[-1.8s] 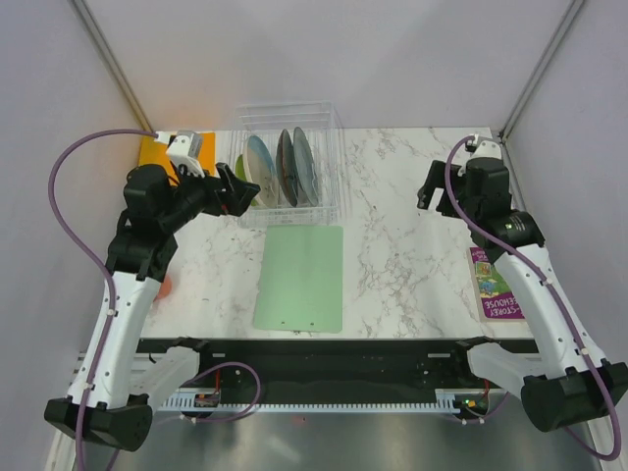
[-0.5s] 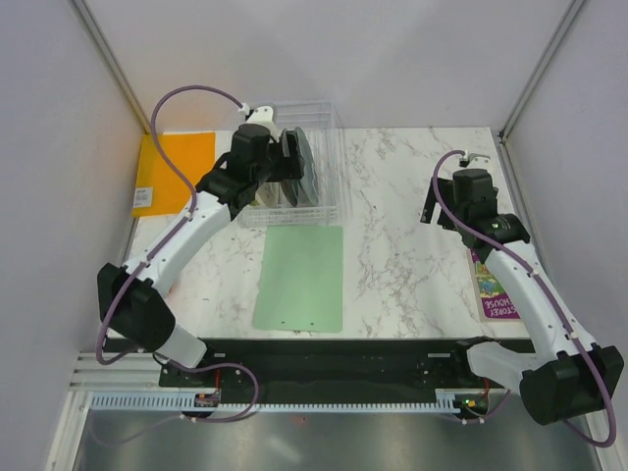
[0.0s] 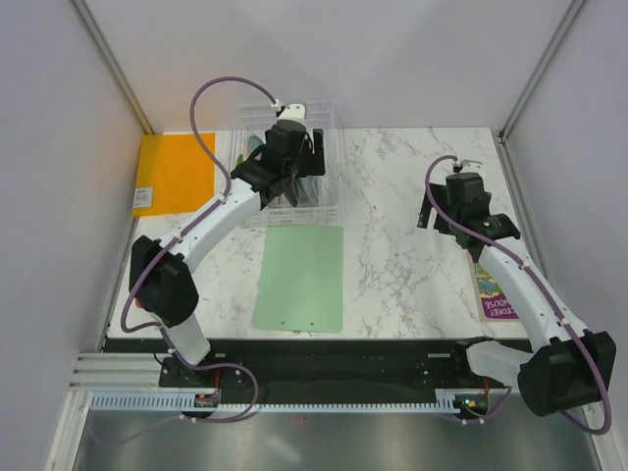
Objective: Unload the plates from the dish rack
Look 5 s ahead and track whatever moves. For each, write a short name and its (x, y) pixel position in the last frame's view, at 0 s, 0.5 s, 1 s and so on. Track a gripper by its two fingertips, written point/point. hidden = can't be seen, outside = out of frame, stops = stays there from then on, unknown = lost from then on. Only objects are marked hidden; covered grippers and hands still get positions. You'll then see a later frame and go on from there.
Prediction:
grey-green plate: (306, 167) (306, 167) (306, 167) hidden hidden (332, 156) (340, 189) (355, 202) (362, 202) (365, 205) (372, 210)
robot's left gripper: (291, 159)/(320, 159) (292, 159)/(312, 158) (297, 154)/(297, 154) (308, 151)/(308, 151) (310, 129)/(310, 129) (315, 137)/(315, 137) (318, 195)/(318, 195) (331, 178)/(331, 178) (333, 187)/(333, 187) (337, 194)/(337, 194) (345, 193)/(345, 193)
robot's right gripper: (425, 217)/(461, 222) (425, 218)/(461, 224) (426, 222)/(461, 227) (426, 222)/(461, 227) (423, 220)/(458, 226) (410, 204)/(443, 210) (404, 190)/(433, 196) (415, 199)/(437, 209) (420, 198)/(441, 207) (413, 201)/(431, 210) (407, 206)/(418, 214)

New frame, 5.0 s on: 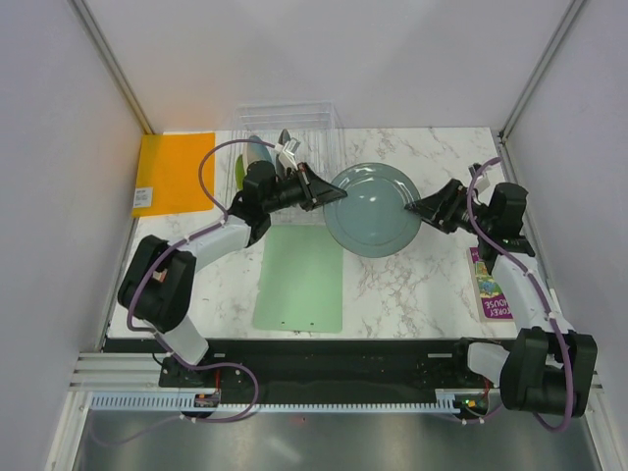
grey-green plate: (373, 210) (373, 208) (387, 184) (407, 175) (403, 189) (399, 206) (397, 214) stops
dark teal glossy plate: (286, 168) (286, 168) (286, 168) (286, 168) (286, 168) (286, 168) (286, 168) (286, 168) (291, 165) (295, 151) (306, 160)
robot's left gripper: (346, 193)/(346, 193) (347, 193)/(347, 193) (337, 188)/(351, 185) (293, 175)/(320, 178) (278, 178)/(308, 181) (278, 184)/(307, 187) (273, 186)/(303, 189) (269, 166)/(297, 167) (273, 165)/(273, 165) (287, 148)/(288, 148) (282, 150)/(282, 150)
robot's right gripper: (406, 206)/(415, 213) (402, 210)/(402, 210) (413, 190)/(413, 190) (440, 171)/(440, 171) (429, 193)/(429, 193) (422, 219)/(426, 225) (437, 217)/(454, 229) (454, 188)/(479, 199) (453, 197)/(477, 208) (451, 202)/(475, 213) (433, 200)/(455, 208)

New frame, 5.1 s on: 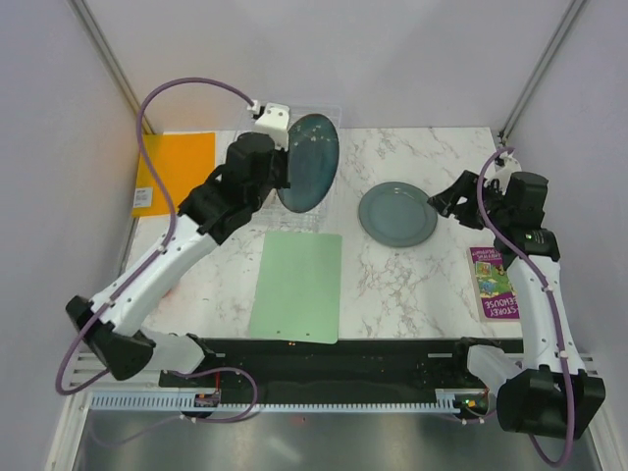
dark teal glossy plate: (308, 163) (340, 235) (346, 222) (352, 213) (360, 209) (411, 191) (406, 200) (402, 213) stops
robot's left gripper: (285, 158)/(285, 158) (317, 223)/(317, 223) (320, 204)/(320, 204) (326, 206)/(326, 206) (306, 205)/(325, 203) (255, 192)/(287, 194) (243, 194)/(277, 197) (243, 195)/(278, 198) (244, 196)/(278, 199) (243, 201)/(277, 203) (230, 180)/(265, 180)
robot's right gripper: (429, 200)/(451, 208) (402, 207)/(418, 212) (389, 211)/(403, 216) (375, 216)/(384, 219) (388, 214)/(388, 214) (436, 202)/(436, 202) (430, 211)/(430, 211) (425, 222)/(425, 222) (416, 217)/(427, 230) (419, 217)/(441, 229) (427, 203)/(456, 213)

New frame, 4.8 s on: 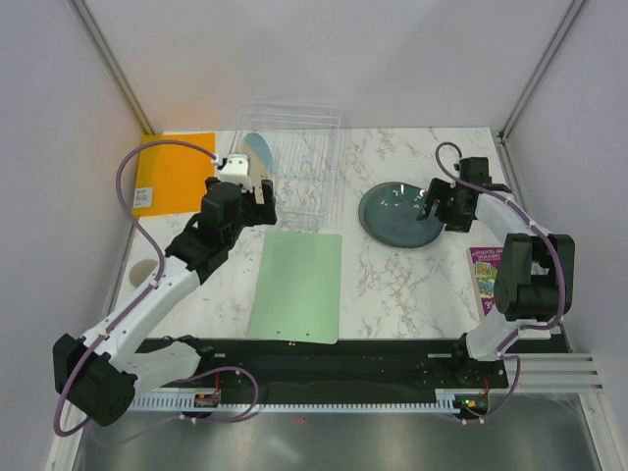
cream and blue plate with twig pattern: (258, 169) (258, 169) (258, 169) (258, 169) hidden hidden (309, 179) (344, 209) (347, 209) (368, 207) (406, 208)
robot's left gripper: (237, 197)/(272, 199) (227, 168)/(261, 168) (238, 162)/(263, 163) (248, 158)/(248, 158) (249, 153)/(249, 153) (238, 138)/(238, 138) (288, 173)/(288, 173) (317, 189)/(317, 189) (313, 188)/(314, 188) (296, 196)/(317, 194) (256, 190)/(284, 191)
robot's right gripper: (420, 217)/(446, 227) (431, 198)/(460, 208) (431, 206)/(458, 215) (431, 212)/(456, 220) (431, 212)/(457, 220) (429, 206)/(454, 215) (401, 197)/(422, 204) (375, 204)/(393, 211) (376, 202)/(376, 202) (391, 205)/(391, 205) (433, 205)/(434, 206)

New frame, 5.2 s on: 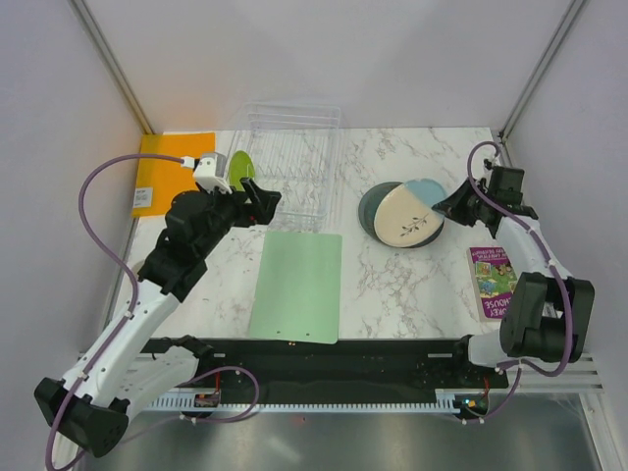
small lime green plate: (242, 177) (242, 177) (242, 177) (242, 177) (242, 177) (242, 177) (242, 177) (243, 177) (246, 177) (247, 173) (247, 145)
robot's left gripper: (249, 192)/(278, 193) (245, 194)/(276, 195) (248, 196)/(278, 196) (248, 197)/(278, 197) (244, 199)/(276, 198) (222, 177)/(254, 174) (221, 167)/(250, 165) (231, 170)/(247, 169) (235, 169)/(235, 169) (234, 167)/(234, 167) (221, 135)/(221, 135)
robot's right gripper: (437, 208)/(439, 210) (427, 208)/(434, 215) (420, 221)/(442, 235) (405, 220)/(434, 228) (409, 222)/(439, 228) (420, 201)/(453, 209) (419, 206)/(451, 213) (416, 211)/(448, 218) stops

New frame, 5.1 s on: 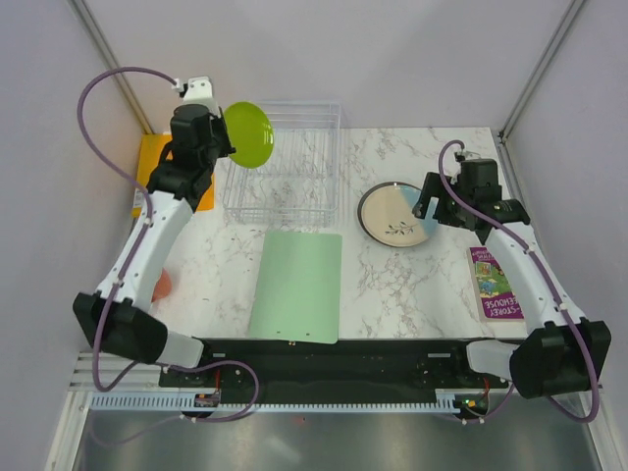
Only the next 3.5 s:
small lime green plate: (247, 134) (307, 201) (326, 203) (340, 205) (375, 200) (398, 207) (396, 214) (392, 215)
robot's left gripper: (224, 133)/(224, 133) (281, 197)/(281, 197) (302, 197)/(302, 197) (304, 204)/(306, 204) (283, 213)/(304, 211) (276, 216)/(298, 214) (275, 219)/(297, 217) (273, 224)/(295, 223)
robot's right gripper: (414, 210)/(446, 217) (384, 200)/(409, 206) (353, 210)/(377, 213) (356, 213)/(356, 213) (407, 203)/(407, 203) (419, 217)/(419, 217) (415, 218)/(421, 220) (408, 216)/(438, 225)

